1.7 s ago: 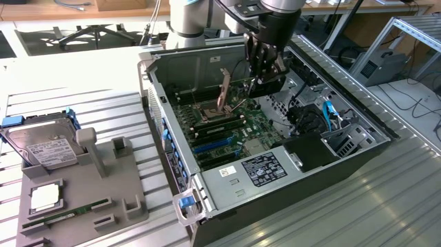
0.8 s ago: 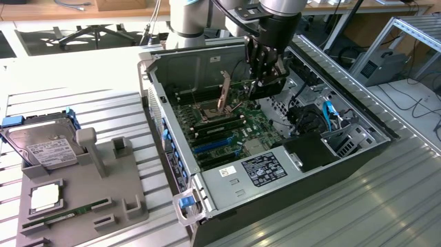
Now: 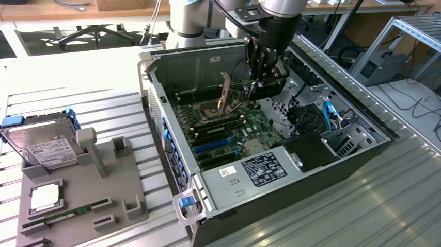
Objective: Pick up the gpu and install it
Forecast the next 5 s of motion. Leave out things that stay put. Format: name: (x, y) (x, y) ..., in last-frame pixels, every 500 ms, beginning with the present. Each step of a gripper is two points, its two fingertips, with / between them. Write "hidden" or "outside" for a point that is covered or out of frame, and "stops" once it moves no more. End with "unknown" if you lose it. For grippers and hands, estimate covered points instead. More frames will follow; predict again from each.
graphics card with black fan: (252, 91) (252, 91) (252, 92) (252, 93) (252, 93) (251, 95) (251, 96) (251, 97) stops
gripper: (253, 85)/(257, 90) (253, 85)/(257, 91) (253, 86)/(257, 91) (253, 87)/(257, 92) (252, 88)/(256, 93) (251, 89)/(255, 94) (250, 90)/(254, 96) (251, 92)/(254, 97) (251, 93)/(255, 99) stops

